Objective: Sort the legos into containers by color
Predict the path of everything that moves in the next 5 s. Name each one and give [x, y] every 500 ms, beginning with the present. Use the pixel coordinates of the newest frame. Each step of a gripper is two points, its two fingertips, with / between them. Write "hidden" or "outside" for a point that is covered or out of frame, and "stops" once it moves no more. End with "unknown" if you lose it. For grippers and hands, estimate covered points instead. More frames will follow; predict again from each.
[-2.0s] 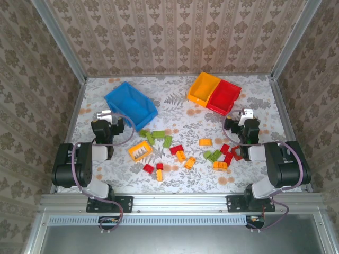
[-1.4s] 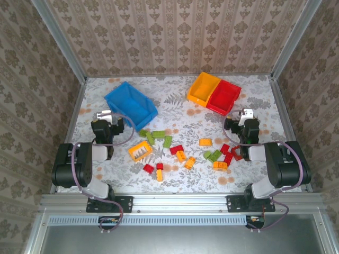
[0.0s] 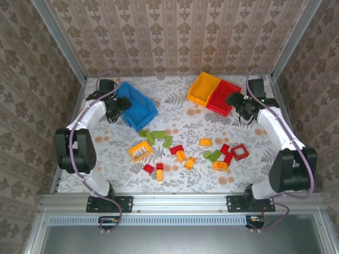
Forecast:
blue bin: [131, 106] [138, 106] [148, 112] [149, 112] [150, 110] [151, 108] stops
yellow bin: [204, 89] [204, 89] [204, 89] [204, 89] [196, 96] [188, 104] [181, 111] stops
red bin: [224, 97] [224, 97] [224, 97] [224, 97] [217, 102] [211, 106] [204, 110] stops
small green lego brick: [143, 133] [143, 135] [146, 139] [148, 142] stops
long green lego brick: [150, 139] [150, 139] [153, 143] [155, 147] [155, 147] [155, 147] [155, 147] [155, 147] [155, 147] [155, 147] hidden
long green lego brick: [158, 134] [158, 134] [160, 135] [163, 140] [163, 140] [163, 140] [163, 140] [163, 140] [163, 140] hidden hidden
robot's left gripper: [118, 115]/[128, 107] [124, 115]/[126, 114] [132, 118]/[134, 118] [134, 116]/[136, 116] [132, 111]/[134, 110] [137, 110]/[139, 109] [133, 110]/[143, 110] [121, 128]/[130, 126] [127, 156]/[133, 154] [129, 155]/[130, 155] [128, 138]/[128, 138]
robot's right gripper: [229, 102]/[240, 111] [228, 103]/[238, 111] [228, 101]/[238, 106] [230, 104]/[235, 106] [222, 112]/[224, 112] [217, 114]/[219, 114] [213, 110]/[219, 110] [194, 108]/[203, 107] [164, 150]/[172, 145] [146, 153]/[154, 145] [150, 142]/[159, 135]

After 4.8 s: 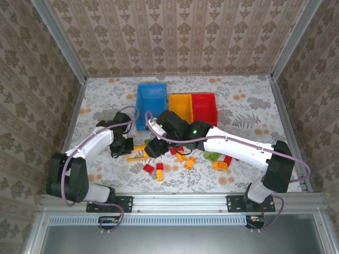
yellow lego window frame: [137, 153] [144, 133] [150, 113] [152, 104] [149, 108] stops
robot's left gripper: [127, 153]/[127, 153] [133, 110]/[133, 110] [144, 96]/[144, 96] [143, 100]/[149, 100] [144, 98]/[154, 97] [156, 132]/[167, 135] [153, 129]/[166, 133] [142, 131]/[157, 133] [144, 133]/[158, 135] [151, 135]/[164, 138] [153, 135]/[165, 137]
robot's right gripper: [147, 150]/[155, 142] [154, 117]/[163, 111] [156, 102]/[166, 97] [161, 107]/[173, 102] [221, 120]/[231, 124] [220, 131]/[230, 135] [201, 134]/[212, 140] [205, 143]/[214, 149] [205, 152]/[211, 156] [204, 153]/[209, 156] [201, 151]/[206, 154]

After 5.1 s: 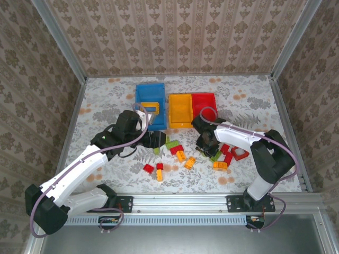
small green lego brick: [205, 153] [204, 152] [201, 145] [199, 141] hidden hidden hidden hidden [203, 116] stops
red lego window frame: [240, 152] [240, 152] [240, 152] [240, 152] [240, 152] [240, 152] [240, 152] [240, 152] [240, 152] [236, 147] [225, 133]
robot's left gripper: [153, 135]/[165, 137] [154, 135]/[165, 137] [159, 130]/[171, 133] [165, 126]/[177, 129] [160, 131]/[172, 134] [159, 132]/[171, 135] [159, 131]/[171, 135] [172, 120]/[185, 125] [172, 121]/[184, 127] [183, 133]/[194, 141] [189, 135]/[199, 143]
robot's right gripper: [201, 151]/[207, 155] [203, 151]/[205, 152] [204, 128]/[205, 129] [200, 119]/[207, 122] [192, 140]/[207, 138] [195, 144]/[204, 140] [199, 137]/[203, 135] [203, 116]/[209, 116] [207, 113]/[218, 115] [241, 155]/[249, 164] [241, 155]/[244, 161]

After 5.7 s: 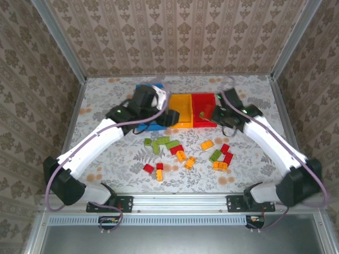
red lego window frame: [211, 113] [183, 106] [180, 111] [181, 113] stops
small yellow lego brick: [159, 175] [159, 175] [159, 175] [159, 175] [159, 175] hidden hidden hidden [151, 117] [146, 121] hidden
robot's left gripper: [166, 112]/[178, 117] [149, 106]/[163, 108] [152, 112]/[166, 113] [149, 118]/[163, 120] [146, 154]/[159, 155] [152, 176]/[165, 175] [159, 175]/[163, 174] [149, 130]/[153, 129] [149, 118]/[153, 118] [148, 121]/[157, 120] [152, 120]/[163, 119]
robot's right gripper: [216, 118]/[217, 118] [182, 104]/[184, 104] [182, 110]/[186, 110] [179, 104]/[186, 104] [185, 132]/[196, 130] [175, 171]/[184, 163] [180, 170]/[187, 162] [177, 147]/[187, 140] [178, 129]/[190, 124] [186, 126]/[198, 124] [207, 135]/[218, 138]

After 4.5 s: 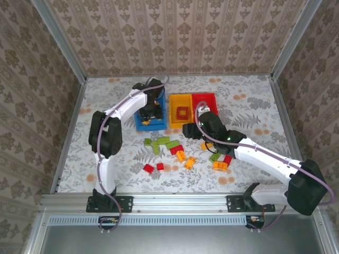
long green lego brick: [215, 156] [215, 156] [215, 156] [212, 143] [209, 129] [206, 116] stops
robot's left gripper: [148, 121]/[157, 120] [151, 119]/[162, 119] [174, 144]/[186, 150] [181, 143]/[192, 148] [179, 138]/[191, 143] [180, 131]/[193, 135] [161, 146]/[176, 147] [150, 165]/[163, 164] [156, 165]/[165, 164] [160, 160]/[166, 160] [174, 120]/[179, 120]
robot's right gripper: [185, 126]/[198, 124] [206, 135]/[218, 137] [211, 149]/[222, 153] [214, 154]/[221, 157] [211, 130]/[216, 131] [203, 113]/[211, 115] [195, 115]/[207, 115] [186, 162]/[196, 157] [185, 164]/[195, 159] [188, 159]/[197, 156] [205, 127]/[214, 128]

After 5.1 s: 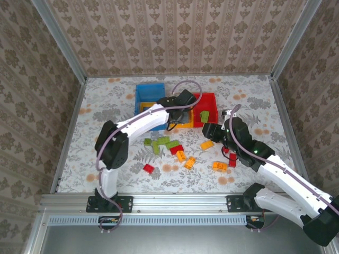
long green lego brick: [155, 147] [155, 147] [155, 147] [155, 147] hidden hidden hidden hidden hidden hidden [204, 117]
robot's left gripper: [176, 118]/[181, 118] [176, 117]/[185, 118] [174, 114]/[186, 115] [132, 143]/[145, 140] [109, 157]/[121, 152] [111, 156]/[123, 151] [114, 155]/[125, 150] [131, 149]/[143, 147] [149, 141]/[161, 141] stops
robot's right gripper: [205, 125]/[213, 127] [205, 126]/[214, 129] [197, 140]/[208, 141] [167, 150]/[177, 144] [154, 151]/[163, 147] [151, 149]/[159, 147] [152, 149]/[157, 148] [180, 135]/[185, 135] [207, 136]/[211, 136] [202, 121]/[206, 122] [201, 112]/[205, 112]

